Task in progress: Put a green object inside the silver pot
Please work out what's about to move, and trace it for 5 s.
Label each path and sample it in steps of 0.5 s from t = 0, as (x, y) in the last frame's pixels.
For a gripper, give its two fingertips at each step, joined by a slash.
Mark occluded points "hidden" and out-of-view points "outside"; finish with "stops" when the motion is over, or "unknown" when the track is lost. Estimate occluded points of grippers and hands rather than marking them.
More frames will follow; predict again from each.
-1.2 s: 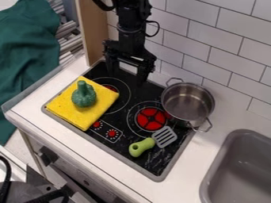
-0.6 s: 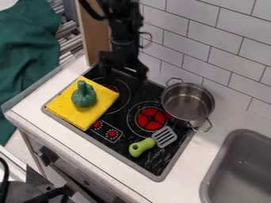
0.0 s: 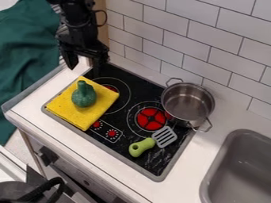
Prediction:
green toy broccoli: (84, 95) (84, 95) (84, 95) (83, 95) (80, 94) (82, 91) (114, 88) (168, 103) (204, 106) (207, 108) (201, 108)
black robot gripper: (72, 70)/(97, 77) (65, 73)/(90, 81) (61, 80)/(86, 88) (60, 86)/(83, 93) (66, 88)/(81, 92) (73, 86)/(83, 89) (106, 82)/(115, 85) (159, 94)/(170, 99) (198, 97)/(209, 105) (199, 98)/(210, 106) (180, 88)/(198, 97)

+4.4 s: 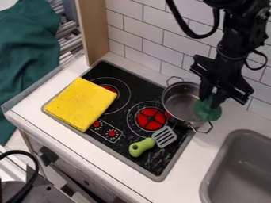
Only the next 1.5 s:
green toy broccoli: (208, 108) (202, 108) (197, 107) (192, 107)
black robot gripper: (202, 100)/(213, 108) (184, 90)/(201, 99) (165, 79)/(188, 90) (146, 69)/(176, 80)

